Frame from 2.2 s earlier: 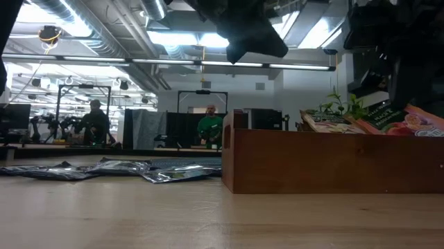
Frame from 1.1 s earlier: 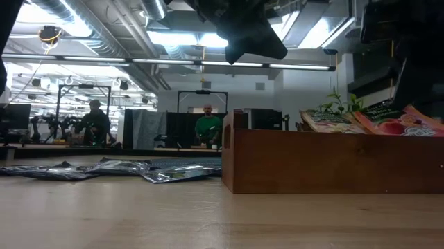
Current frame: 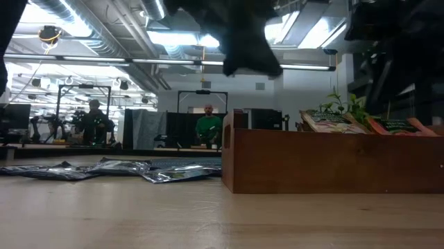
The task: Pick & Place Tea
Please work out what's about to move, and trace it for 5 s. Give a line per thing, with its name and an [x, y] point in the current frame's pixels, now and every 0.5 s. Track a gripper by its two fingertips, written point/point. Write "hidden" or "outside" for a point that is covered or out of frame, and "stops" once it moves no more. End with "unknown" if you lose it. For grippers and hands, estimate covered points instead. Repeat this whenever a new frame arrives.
orange tea packet: hidden hidden hidden hidden hidden hidden hidden [300, 119] [299, 102] [293, 88] [286, 71]
silver tea packet: [178, 174] [178, 174] [178, 174] [177, 174] [177, 174] [176, 174] [173, 174] [168, 174] stops
robot's left gripper: [280, 72]/[280, 71] [279, 132]/[279, 132] [266, 169]/[266, 169] [267, 170]/[267, 170] [270, 169]/[270, 169] [270, 169]/[270, 169] [264, 163]/[265, 163] [267, 98]/[267, 98] [276, 71]/[276, 70] [265, 73]/[267, 69] [265, 75]/[268, 66]
robot's right gripper: [381, 109]/[371, 114] [337, 115]/[337, 118] [322, 128]/[324, 134] [320, 140]/[326, 148] [310, 160]/[316, 168] [305, 163]/[307, 165] [305, 161]/[305, 162] [314, 127]/[314, 127] [322, 110]/[322, 110] [314, 95]/[314, 95] [305, 85]/[305, 85]

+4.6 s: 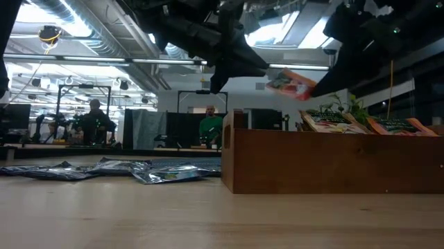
orange tea packet: [292, 85] [284, 68] [283, 67] [282, 66] [288, 61] [276, 77] [277, 77] [279, 77] [282, 75] [283, 75] [304, 84]
robot's left gripper: [265, 73]/[267, 68] [265, 74]/[268, 65] [269, 67]/[269, 65] [270, 65]/[270, 65] [272, 60]/[272, 60] [261, 77]/[261, 77] [264, 73]/[264, 73] [263, 74]/[264, 74] [268, 69]/[268, 69] [267, 69]/[268, 69] [258, 81]/[259, 79]
robot's right gripper: [313, 96]/[313, 96] [302, 81]/[302, 81] [299, 77]/[299, 77] [301, 75]/[300, 78] [288, 47]/[285, 58] [279, 43]/[276, 51] [277, 47]/[276, 50] [277, 51]/[275, 60] [277, 51]/[276, 60] [277, 55]/[277, 56] [302, 66]/[302, 67]

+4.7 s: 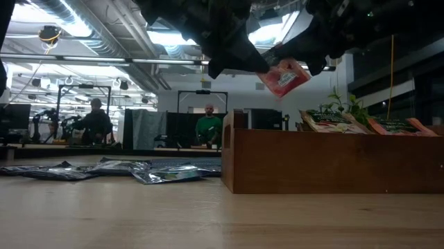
orange tea packet: [282, 75] [319, 90] [356, 105] [393, 120] [391, 124] [391, 124] [390, 124] [388, 124] [384, 120] [385, 118] [401, 127]
robot's left gripper: [267, 70]/[267, 70] [257, 82]/[258, 80] [257, 82]/[258, 79] [257, 82]/[258, 80] [257, 82]/[258, 80] [260, 79]/[261, 77] [260, 79]/[261, 77] [260, 79]/[261, 77] [260, 79]/[261, 77] [255, 85]/[256, 83] [261, 80]/[262, 78]
robot's right gripper: [277, 54]/[277, 55] [334, 45]/[334, 46] [375, 75]/[374, 75] [372, 108]/[371, 108] [377, 102]/[372, 112] [375, 75]/[361, 87] [370, 105]/[352, 110] [365, 117]/[357, 119] [360, 112]/[359, 112] [365, 106]/[364, 106] [377, 116]/[376, 116]

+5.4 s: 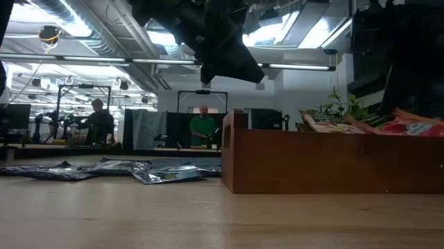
orange tea packet: [404, 127] [407, 126] [407, 126] [405, 124] [405, 124] [409, 123] [414, 121] stops
robot's left gripper: [261, 80]/[262, 78] [261, 80]/[262, 78] [259, 80]/[259, 78] [215, 89]/[214, 86] [202, 147]/[202, 147] [233, 148]/[233, 148] [253, 154]/[253, 154] [234, 140]/[233, 140] [235, 115]/[235, 115] [231, 118]/[231, 118] [233, 126]/[233, 125]
robot's right gripper: [388, 114]/[388, 114] [394, 112]/[394, 112] [410, 109]/[406, 116] [368, 39]/[359, 51] [340, 36]/[336, 46] [333, 31]/[329, 42] [333, 28]/[330, 40] [332, 34]/[330, 45] [308, 42]/[311, 52] [305, 45]/[308, 54] [311, 49]/[312, 59]

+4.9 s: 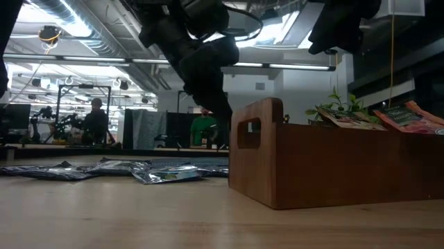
silver tea packet: [167, 174] [167, 174] [167, 174] [169, 174] [179, 174] [197, 172] [216, 169] [242, 168] [242, 168] [240, 163] [254, 139]
silver tea packet: [120, 167] [120, 167] [120, 167] [120, 167] [126, 167] [144, 166] [162, 165] [162, 165] [159, 166] stops
robot's left gripper: [233, 120]/[233, 120] [223, 131]/[223, 131] [175, 140]/[175, 139] [145, 152]/[145, 152] [144, 181]/[144, 181] [174, 172]/[174, 172] [201, 163]/[201, 163] [212, 185]/[212, 185] [212, 184]/[212, 184] [209, 156]/[209, 156] [203, 109]/[204, 109]
robot's right gripper: [312, 42]/[313, 53] [291, 100]/[292, 105] [262, 109]/[259, 117] [246, 108]/[243, 118] [242, 109]/[240, 118] [239, 129]/[240, 139] [245, 137]/[247, 151] [247, 153]/[249, 169] [250, 160]/[251, 165] [248, 157]/[248, 158] [256, 121]/[256, 121]

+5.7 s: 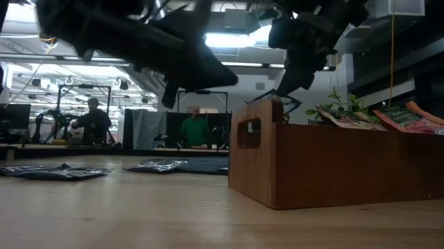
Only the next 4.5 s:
silver tea packet: [273, 105] [233, 75] [233, 76] [232, 76] [228, 67] [235, 61] [248, 57] [269, 56] [276, 66] [275, 76]
robot's left gripper: [239, 83]/[239, 83] [218, 62]/[219, 56] [216, 73]/[220, 62] [213, 85]/[219, 75] [218, 72]/[221, 62] [220, 67]/[220, 66] [243, 72]/[243, 72] [258, 49]/[258, 49] [254, 66]/[254, 66] [251, 84]/[251, 84]
robot's right gripper: [280, 96]/[280, 96] [246, 69]/[246, 69] [246, 72]/[246, 72] [243, 68]/[243, 68] [238, 61]/[239, 61] [238, 56]/[238, 57] [278, 54]/[275, 64] [330, 56]/[326, 66] [334, 60]/[329, 69] [332, 64]/[327, 72]

